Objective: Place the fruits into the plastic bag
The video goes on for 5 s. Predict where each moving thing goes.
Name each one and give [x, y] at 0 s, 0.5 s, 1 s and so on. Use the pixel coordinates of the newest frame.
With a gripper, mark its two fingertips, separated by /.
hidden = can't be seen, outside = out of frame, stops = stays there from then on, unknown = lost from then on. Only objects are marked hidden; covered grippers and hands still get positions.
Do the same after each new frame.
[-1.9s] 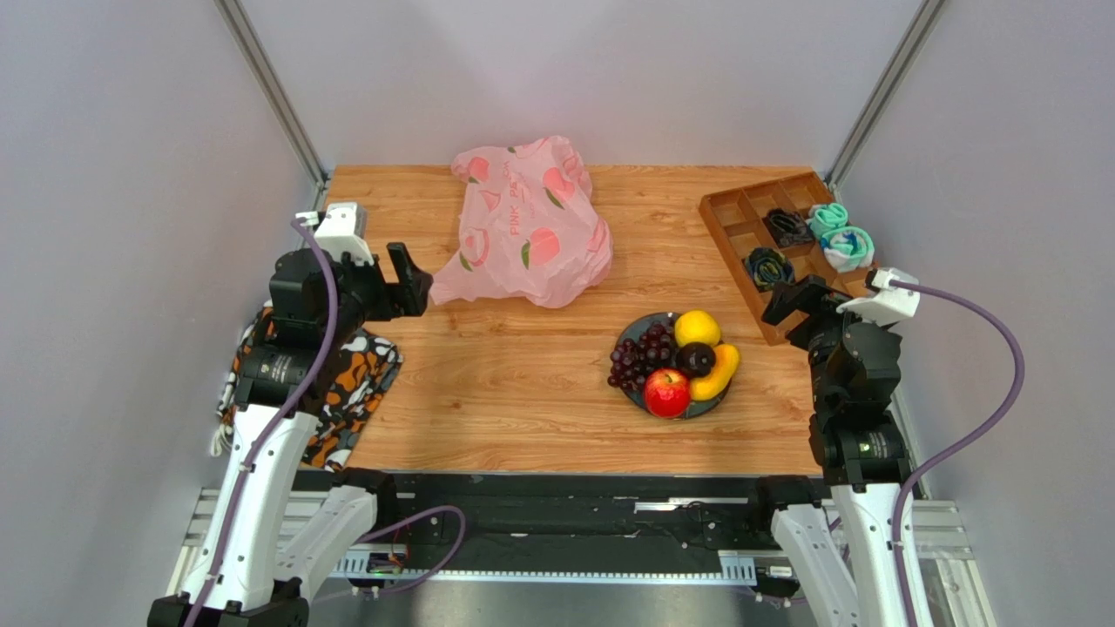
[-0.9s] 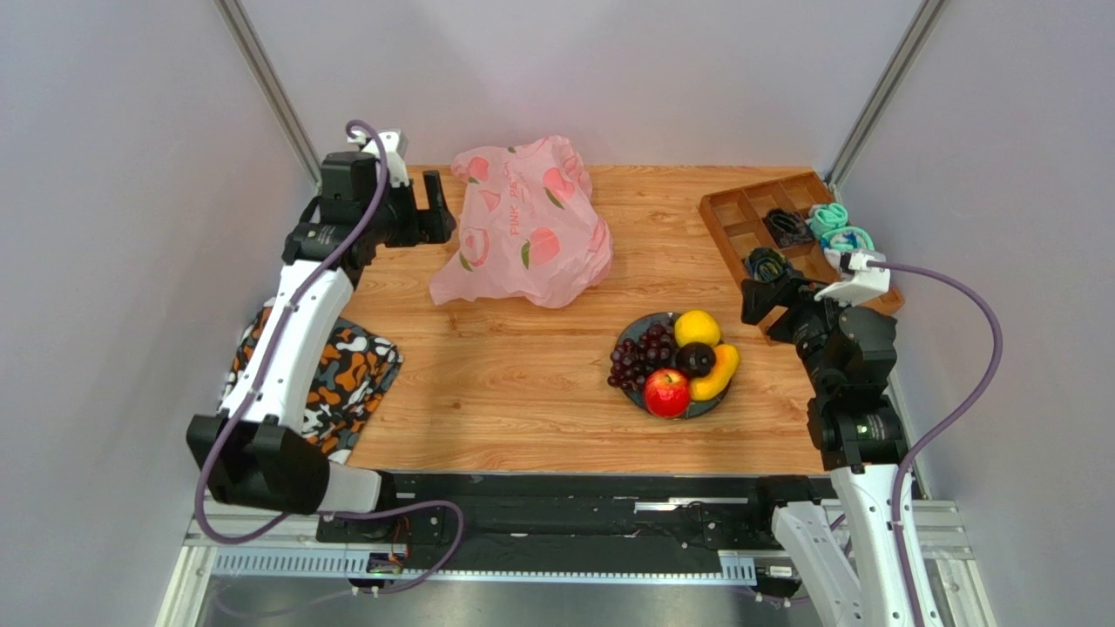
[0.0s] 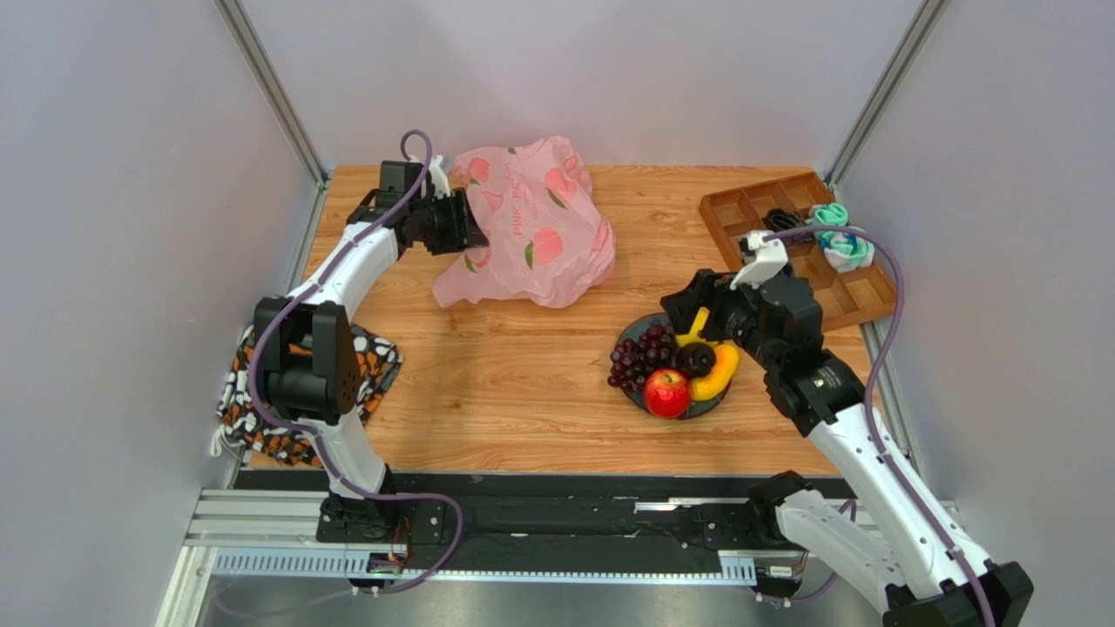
pink plastic bag: [531, 228] [576, 257] [575, 264] [568, 238] [559, 205] [557, 197] [557, 198] [570, 212] [583, 222] stops
robot's left gripper: [470, 246]/[487, 242] [532, 286]/[534, 286] [458, 251]/[500, 253] [415, 238]/[459, 237] [412, 237]/[457, 238] [420, 239]/[464, 240] [428, 244]/[470, 246] [437, 249]/[478, 252] [479, 277]/[515, 281] [482, 291]/[516, 293] [472, 286]/[505, 286]
robot's right gripper: [663, 300]/[700, 298] [650, 300]/[688, 299] [627, 304]/[670, 304] [637, 266]/[660, 270] [615, 228]/[654, 229] [608, 268]/[649, 262] [635, 245]/[635, 245] [634, 194]/[634, 194] [632, 203]/[632, 203] [624, 205]/[624, 205] [618, 206]/[618, 206]

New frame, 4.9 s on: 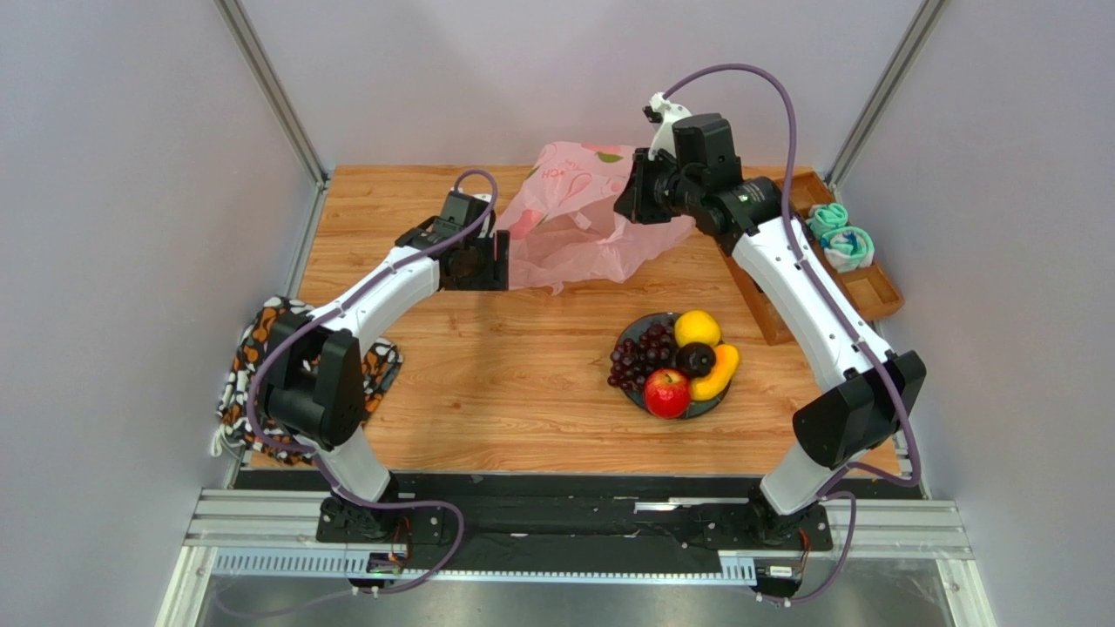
pink plastic bag: [591, 219] [588, 222] [568, 228] [551, 247] stops
dark round plum: [695, 359] [695, 359] [695, 359] [695, 359] [695, 359] [695, 359] [695, 359] [695, 359] [695, 359] [696, 356] [686, 311]
robot's left gripper: [474, 286]/[506, 286] [486, 287]/[511, 287] [489, 257]/[489, 257] [510, 242]/[510, 242] [515, 269]/[515, 269] stops
robot's right gripper: [618, 207]/[618, 207] [612, 215]/[612, 215] [620, 218]/[620, 218] [639, 208]/[652, 207] [624, 228]/[665, 223] [661, 315]/[703, 313] [688, 351]/[733, 359] [683, 355]/[723, 369] [683, 350]/[717, 362] [686, 351]/[714, 361] [679, 302]/[706, 309]

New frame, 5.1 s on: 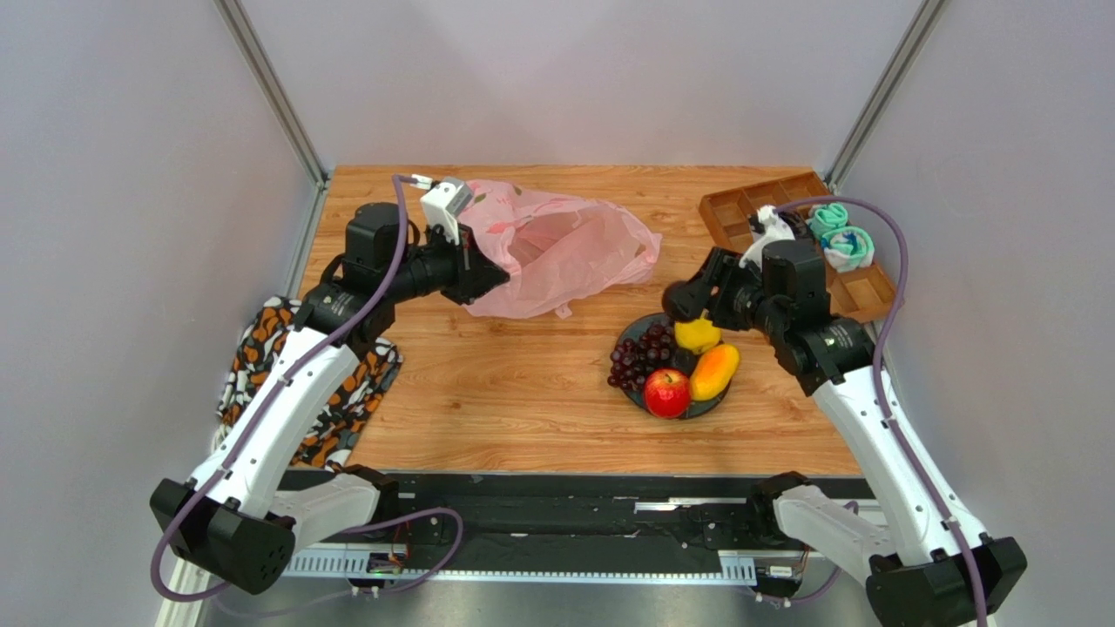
pink plastic bag: [554, 249] [534, 275] [508, 298] [508, 296] [513, 289] stops
dark round plum: [683, 301] hidden hidden hidden hidden [533, 298] stops
robot's left gripper: [509, 275]/[509, 275] [521, 282]/[521, 282] [500, 274]/[500, 274] [487, 263]/[487, 263] [490, 262]/[490, 262] [479, 256]/[479, 256] stops
robot's right gripper: [673, 296]/[700, 302] [534, 265]/[559, 265] [496, 305]/[521, 306] [520, 290]/[557, 293] [502, 286]/[542, 286] [523, 249]/[563, 243] [660, 285]/[711, 291] [687, 327]/[733, 338] [680, 335]/[726, 342] stops

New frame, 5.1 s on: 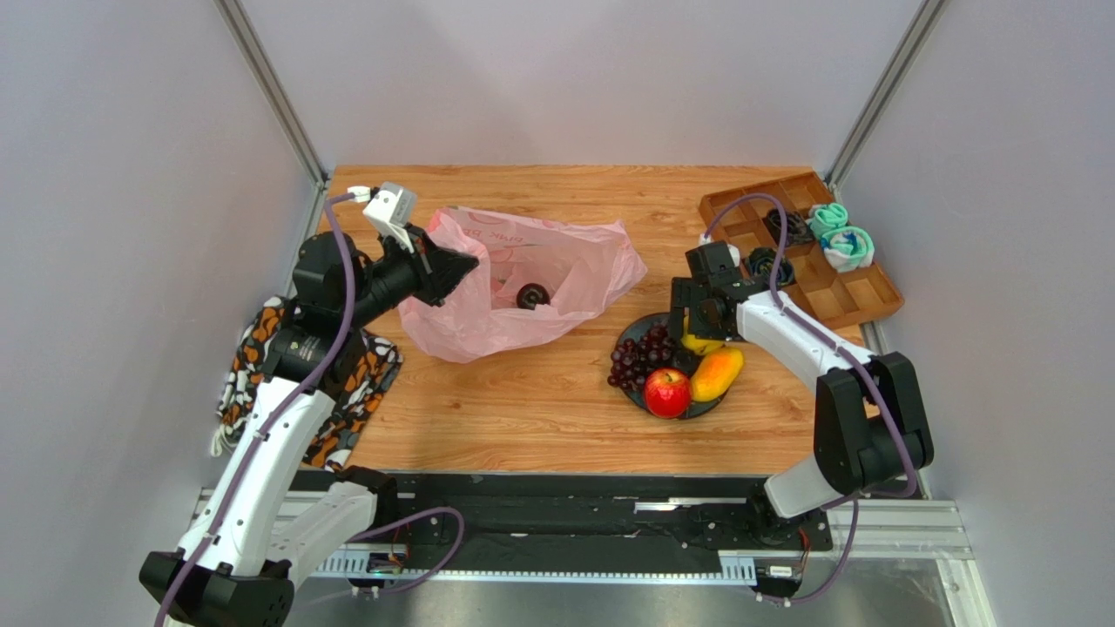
yellow lemon: [702, 334] [704, 326] [660, 277] [571, 248] [514, 278] hidden [510, 291] [512, 295] [516, 305] stops
robot's right gripper: [681, 333]/[726, 336] [683, 325]/[723, 328] [655, 277]/[691, 273] [547, 277]/[580, 264] [480, 287]/[513, 276] [479, 313]/[513, 303] [495, 314]/[535, 303] [494, 317]/[536, 305] [487, 284]/[529, 272] [549, 282]/[593, 268] [700, 314]/[748, 328]

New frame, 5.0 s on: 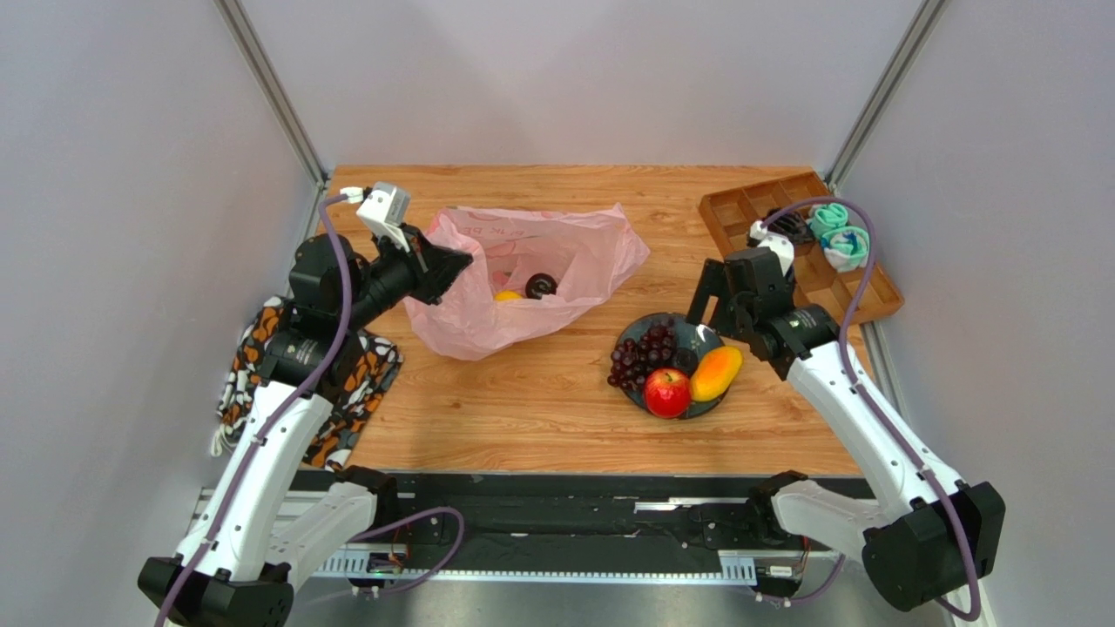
orange-yellow mango: [716, 373] [716, 373] [716, 373] [717, 375] [728, 371] [700, 341] [590, 286] [508, 282] [500, 287] hidden hidden
robot's right gripper: [696, 310]/[744, 324] [721, 349]/[768, 367] [707, 352]/[750, 372] [708, 358]/[740, 374] [729, 349]/[758, 365] [724, 316]/[753, 333] [600, 229]/[630, 238] [483, 254]/[514, 253] [458, 292]/[487, 286] [465, 306]/[495, 300] [462, 306]/[499, 298]

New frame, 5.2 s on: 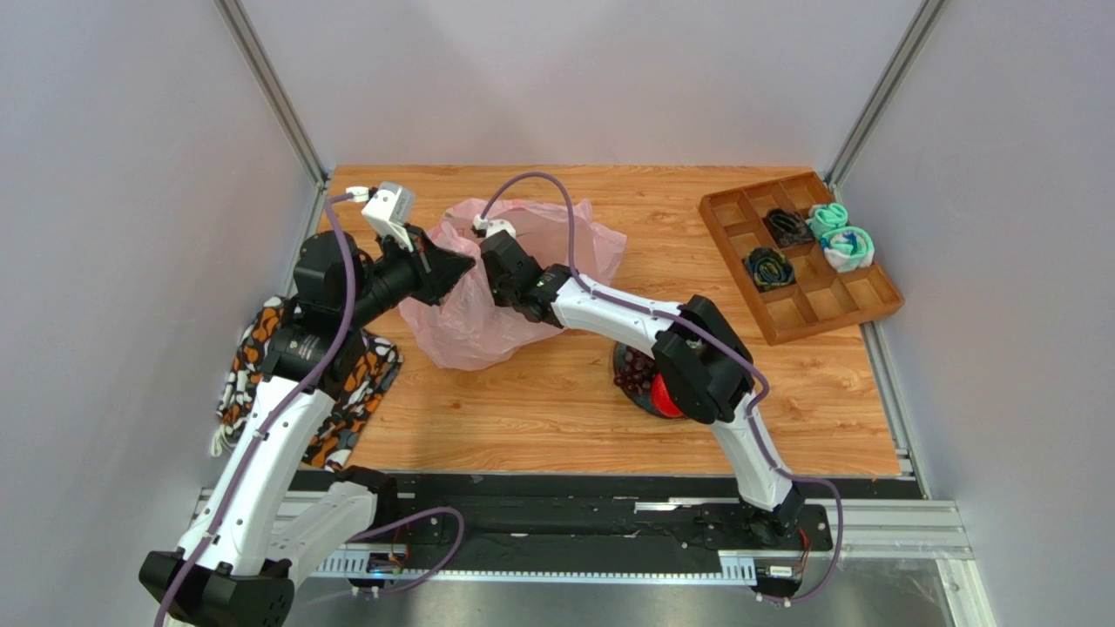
robot's right gripper: [461, 307]/[497, 299] [461, 279]/[497, 272] [504, 278]/[540, 270] [566, 286]/[603, 281] [623, 344]/[648, 343] [629, 355]/[649, 356] [633, 359]/[650, 360] [632, 363]/[646, 363] [638, 362]/[641, 363] [644, 355]/[646, 355] [657, 339]/[659, 339]

